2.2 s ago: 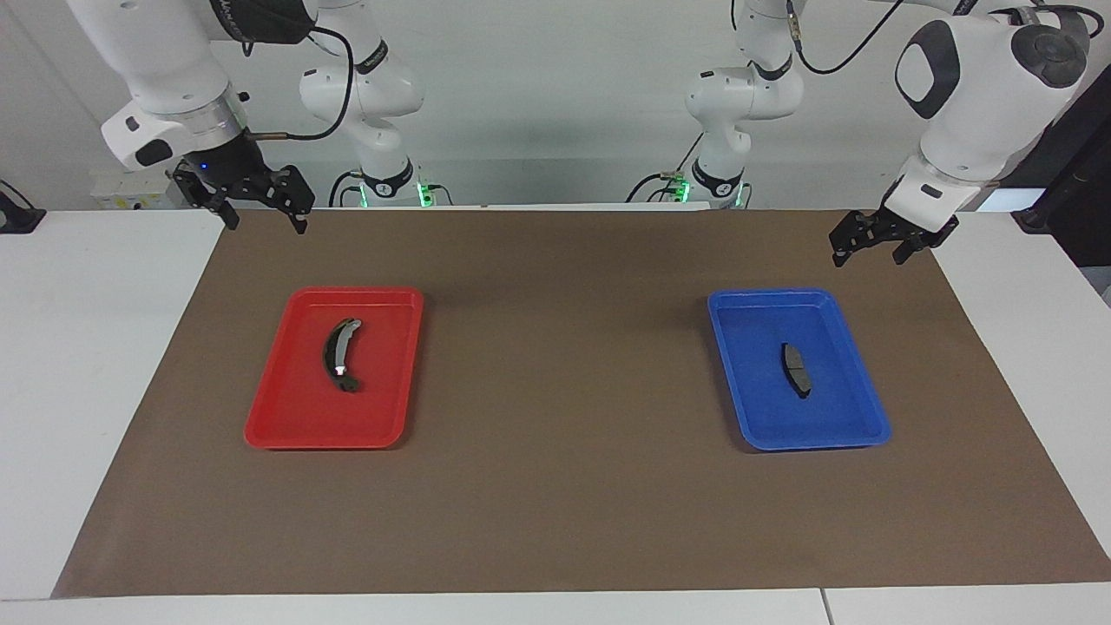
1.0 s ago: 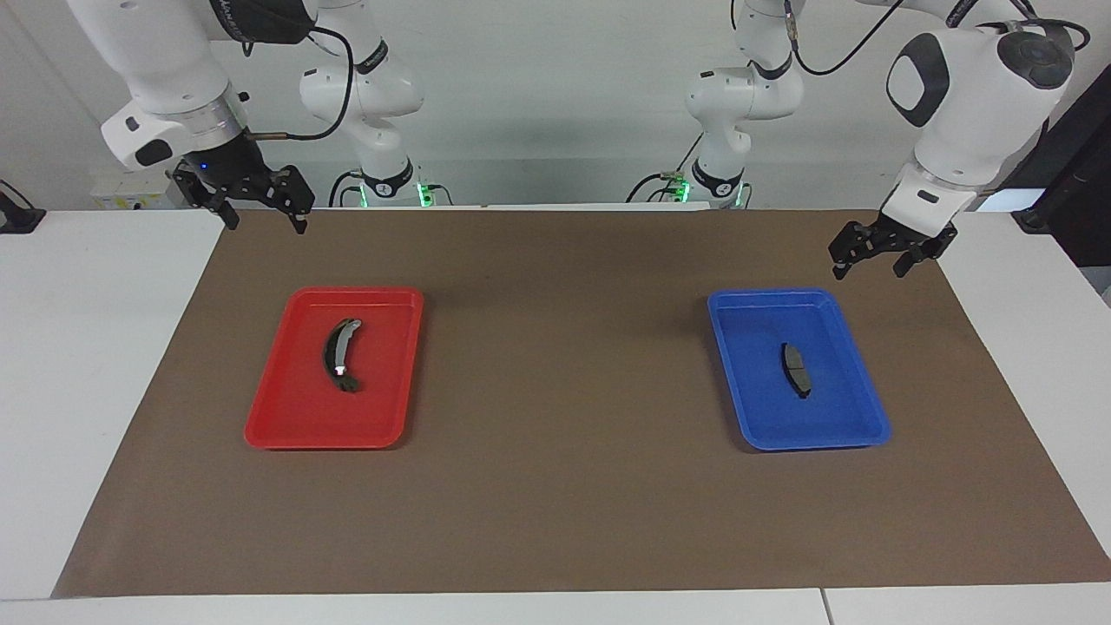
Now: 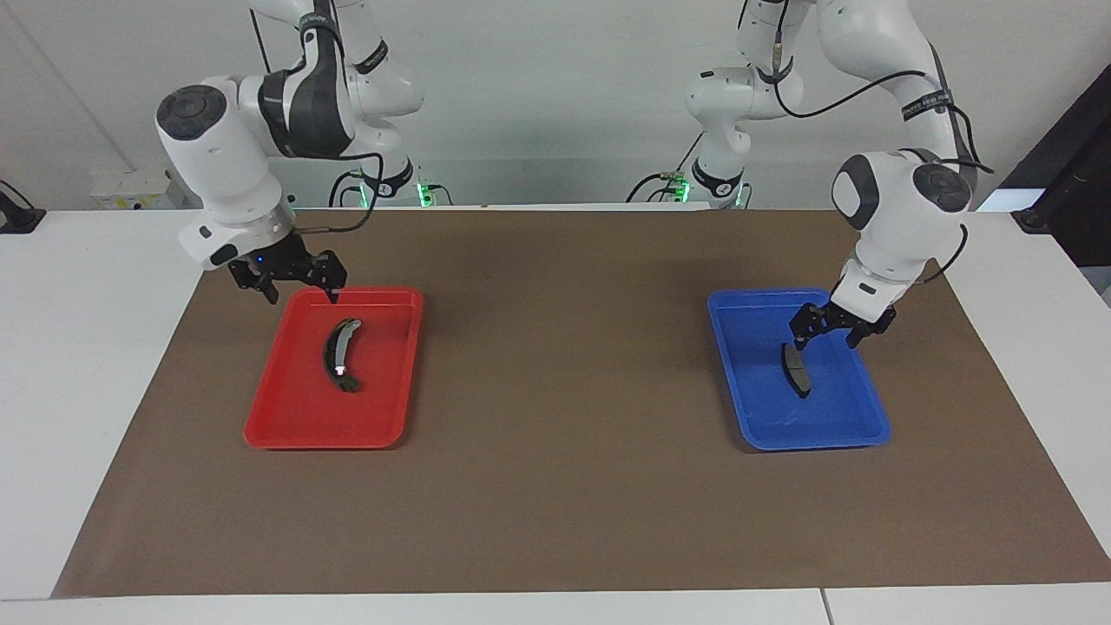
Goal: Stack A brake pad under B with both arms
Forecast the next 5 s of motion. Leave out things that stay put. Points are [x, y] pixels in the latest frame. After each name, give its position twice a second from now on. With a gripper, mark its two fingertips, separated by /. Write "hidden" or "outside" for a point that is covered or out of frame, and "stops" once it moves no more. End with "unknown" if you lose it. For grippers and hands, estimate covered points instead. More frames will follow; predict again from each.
small dark brake pad: [797, 370] [797, 370] [797, 370] [804, 363] [755, 346] [658, 341] [598, 349] [589, 354] stops
curved black and silver brake shoe: [340, 354] [340, 354] [340, 354] [340, 354] [340, 354] [340, 354] [333, 348] [351, 339] [391, 330] [473, 322] [551, 330]
robot's left gripper: [804, 349]/[852, 345] [795, 373]/[838, 369] [791, 376]/[824, 372] [799, 367]/[817, 365] [758, 350]/[777, 348] [646, 352]/[665, 350] [579, 357]/[598, 355] [576, 362]/[604, 358] [628, 354]/[673, 341] [718, 330]/[765, 319] [830, 278]/[881, 274]
robot's right gripper: [276, 301]/[332, 302] [300, 346]/[351, 341] [302, 358]/[350, 352] [308, 359]/[355, 353] [313, 360]/[355, 354] [326, 361]/[347, 358] [319, 356]/[341, 353] [338, 335]/[361, 335] [371, 331]/[395, 330] [452, 322]/[475, 319] [529, 338]/[551, 334]

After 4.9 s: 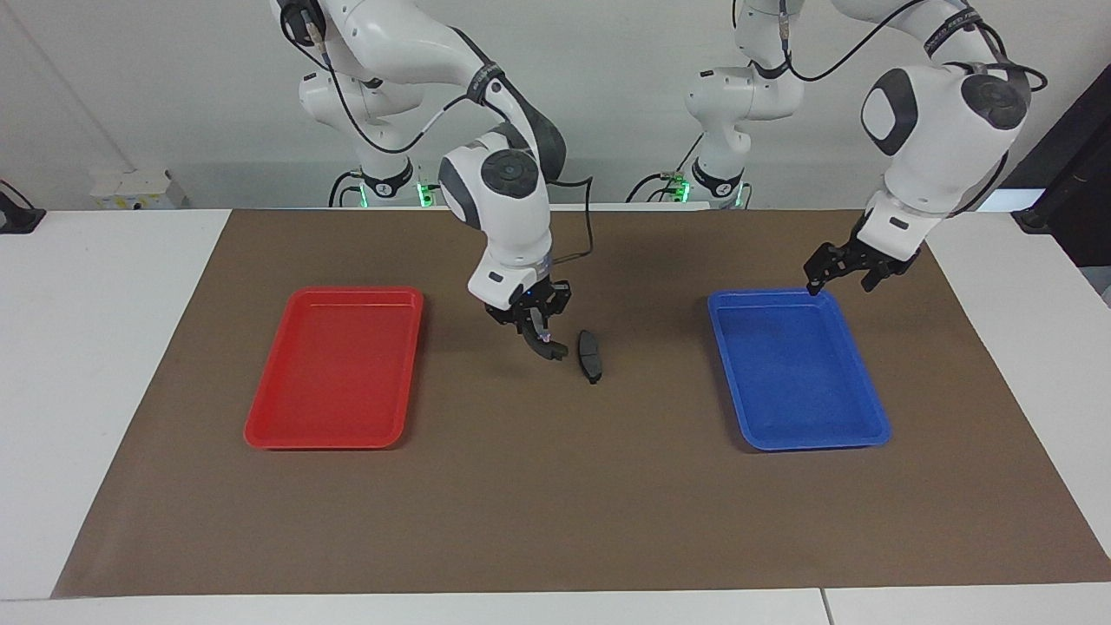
curved black and silver brake shoe: [542, 326] [579, 342] [588, 347] stops
robot's left gripper: [816, 292]/[867, 286] [874, 236]/[930, 233] stops
robot's right gripper: [517, 328]/[539, 325] [560, 352]/[580, 347] [566, 357]/[586, 354] [567, 359]/[587, 356] [571, 359]/[591, 356] [570, 359]/[591, 356] [548, 353]/[594, 348] [453, 336]/[507, 342] [332, 303]/[389, 319] [249, 243]/[307, 259] [204, 220]/[262, 236]

